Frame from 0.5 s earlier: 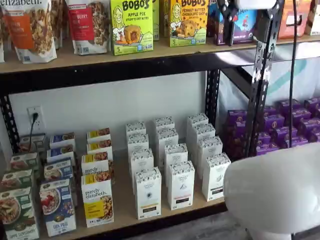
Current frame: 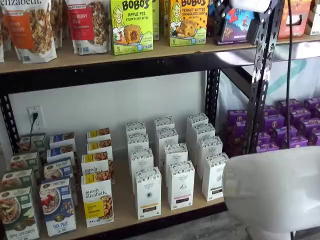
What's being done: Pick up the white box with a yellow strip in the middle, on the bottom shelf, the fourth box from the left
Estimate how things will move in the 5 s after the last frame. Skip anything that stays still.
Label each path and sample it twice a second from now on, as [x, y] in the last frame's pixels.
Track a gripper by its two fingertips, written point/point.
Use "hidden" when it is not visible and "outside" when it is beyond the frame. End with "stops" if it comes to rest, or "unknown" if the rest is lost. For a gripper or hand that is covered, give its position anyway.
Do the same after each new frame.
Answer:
gripper: [220, 37]/[249, 40] [210, 54]/[239, 53] [203, 78]/[231, 75] [187, 102]/[214, 98] [174, 116]/[200, 112] [166, 125]/[190, 121] [160, 140]/[182, 135] [156, 155]/[178, 150] [154, 167]/[175, 162] [150, 167]/[170, 161] [149, 169]/[168, 162]

